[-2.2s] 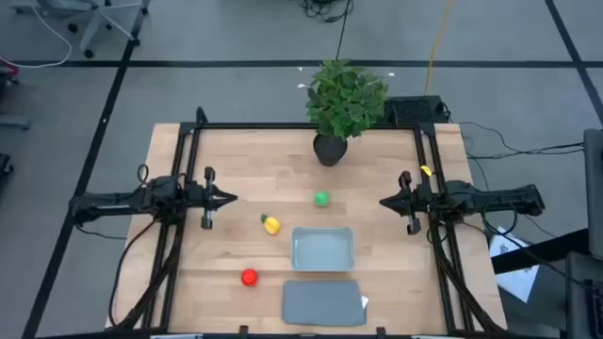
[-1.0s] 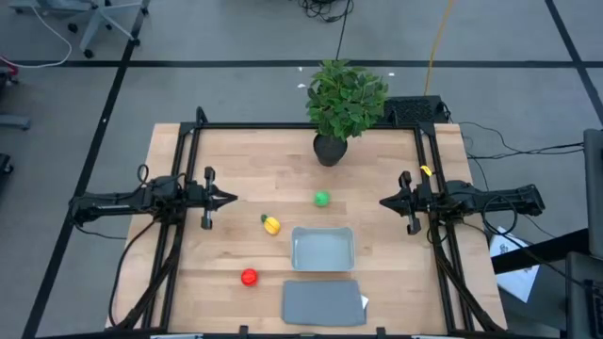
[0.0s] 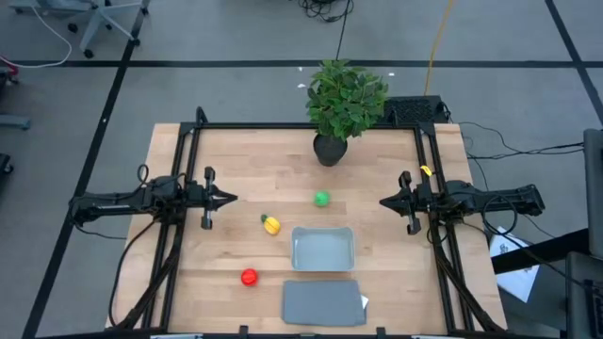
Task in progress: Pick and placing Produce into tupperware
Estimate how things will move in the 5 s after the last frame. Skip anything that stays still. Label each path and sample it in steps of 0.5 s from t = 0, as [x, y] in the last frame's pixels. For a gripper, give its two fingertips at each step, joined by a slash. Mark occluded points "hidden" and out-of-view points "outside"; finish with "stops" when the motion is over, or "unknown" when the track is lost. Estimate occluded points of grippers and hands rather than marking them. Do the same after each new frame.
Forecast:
robot's left gripper: [238, 197]/[238, 199] [238, 197]/[238, 199] [238, 197]/[238, 199] [235, 193]/[235, 194] [232, 190]/[232, 191] [231, 185]/[232, 186] stops
robot's right gripper: [379, 203]/[379, 203] [379, 203]/[379, 203] [380, 202]/[380, 202] [380, 202]/[380, 202] [380, 202]/[380, 202] [380, 198]/[380, 198] [370, 193]/[370, 193] [350, 191]/[350, 191] [346, 187]/[346, 187] [333, 191]/[333, 191] [329, 186]/[329, 186]

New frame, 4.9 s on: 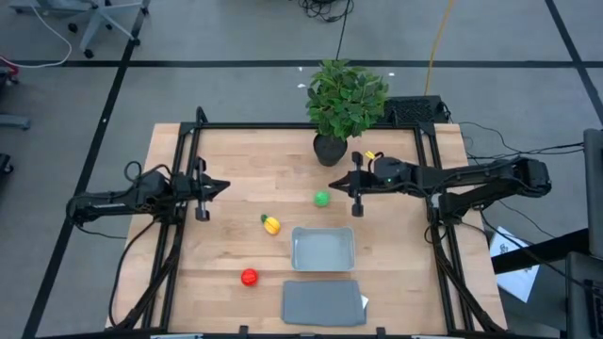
robot's right gripper: [329, 186]/[329, 186] [329, 190]/[329, 190] [318, 199]/[318, 198] [318, 207]/[315, 189] [320, 207]/[317, 186] [320, 209]/[317, 188] [320, 208]/[318, 188] [321, 212]/[318, 193] [320, 210]/[318, 194] stops

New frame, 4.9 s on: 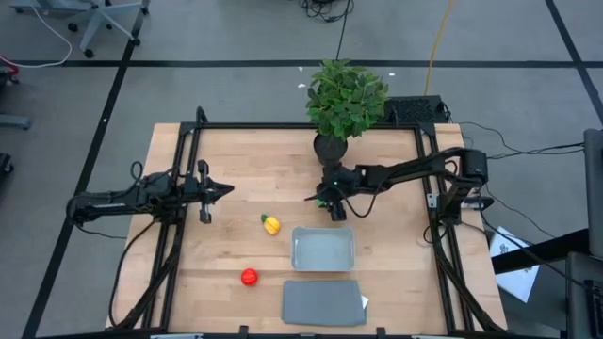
green toy fruit: [321, 200] [318, 196] [314, 192] [312, 204] [311, 219] [310, 233] [314, 240] stops
robot's right gripper: [319, 207]/[317, 194] [315, 203]/[313, 190] [310, 198]/[308, 185] [312, 214]/[308, 200] [310, 228]/[305, 214] [311, 243]/[305, 229] [318, 249]/[311, 237] [321, 251]/[313, 240] [324, 251]/[315, 240] [320, 249]/[311, 238] [319, 250]/[309, 240]

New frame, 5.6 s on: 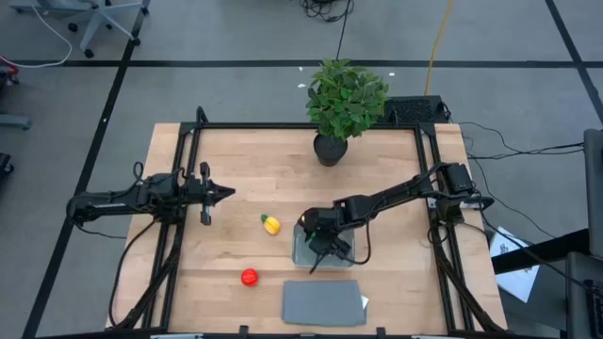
robot's right gripper: [317, 252]/[306, 242] [317, 251]/[305, 240] [316, 249]/[305, 237] [314, 238]/[305, 225] [308, 233]/[307, 232] [307, 229]/[307, 229] [313, 201]/[313, 201] [347, 175]/[347, 175] [370, 176]/[370, 176] [371, 179]/[371, 179] [371, 181]/[371, 181]

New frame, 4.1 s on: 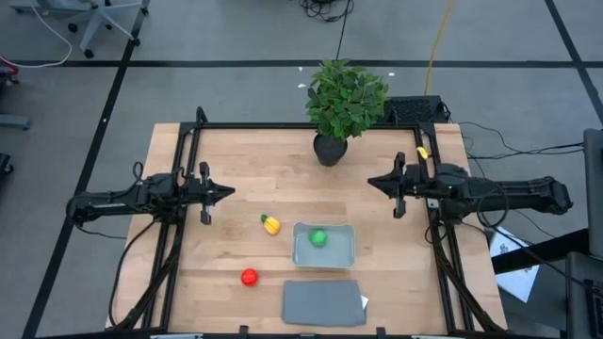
robot's left gripper: [235, 190]/[235, 191] [235, 191]/[235, 192] [235, 191]/[235, 192] [235, 191]/[235, 192] [236, 191]/[236, 192] [246, 185]/[246, 187] [266, 199]/[266, 200] [284, 194]/[283, 196] [283, 200]/[282, 201] [278, 201]/[278, 202] [274, 204]/[273, 205]

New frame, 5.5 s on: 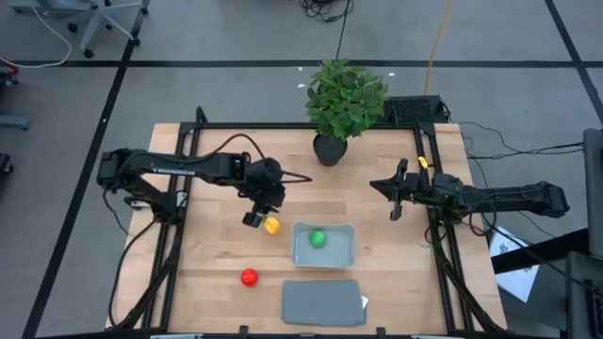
robot's left gripper: [282, 206]/[279, 212] [283, 209]/[271, 228] [280, 215]/[267, 234] [281, 217]/[268, 235] [282, 217]/[269, 235] [280, 217]/[267, 235] [280, 216]/[267, 234] [279, 219]/[269, 234] [277, 219]/[269, 230] [276, 214]/[268, 225] [279, 204]/[271, 216]

